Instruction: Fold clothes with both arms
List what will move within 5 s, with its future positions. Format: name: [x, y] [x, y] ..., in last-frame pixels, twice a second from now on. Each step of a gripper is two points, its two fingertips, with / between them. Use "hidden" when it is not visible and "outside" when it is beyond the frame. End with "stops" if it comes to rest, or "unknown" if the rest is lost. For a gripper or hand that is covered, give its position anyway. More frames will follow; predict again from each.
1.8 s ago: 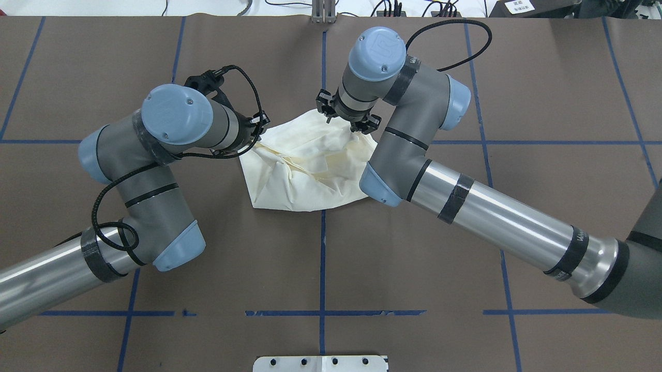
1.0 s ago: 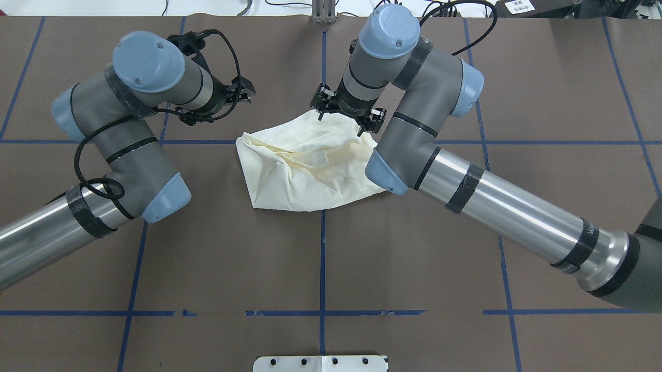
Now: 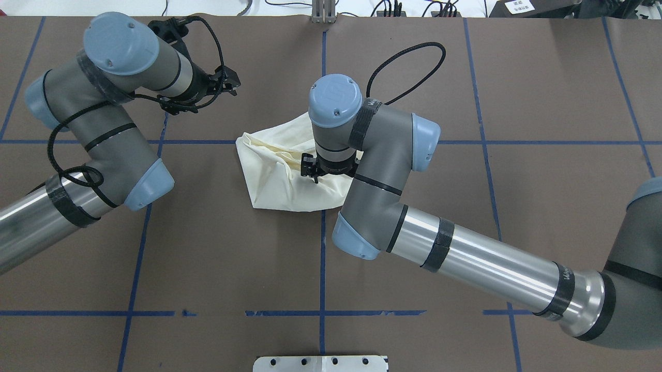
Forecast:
robot's left gripper: [198, 109]/[233, 93] [197, 109]/[233, 93] [195, 107]/[231, 91] [188, 106]/[224, 89] [207, 147]/[242, 130] [243, 179]/[275, 165] [254, 175]/[282, 162] [266, 175]/[295, 163] [279, 189]/[308, 178] [290, 207]/[319, 197] [302, 232]/[332, 223]
robot's right gripper: [319, 180]/[356, 181] [321, 163]/[358, 160] [322, 128]/[357, 126] [318, 98]/[353, 96] [335, 81]/[373, 78] [378, 71]/[417, 69] [388, 69]/[427, 68] [389, 69]/[429, 67] stops

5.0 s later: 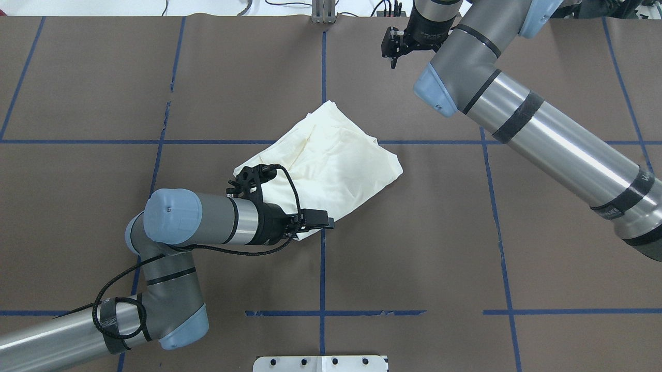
robot's left gripper: [302, 232]/[332, 224] [280, 241]/[310, 233] [231, 216]/[261, 212] [138, 151]/[171, 153] outside/[41, 106] outside outside outside outside outside outside
robot's right gripper: [394, 66]/[433, 65] [395, 66]/[435, 65] [414, 77]/[454, 76] [473, 85]/[515, 80] [576, 95]/[618, 84] outside outside outside outside outside outside

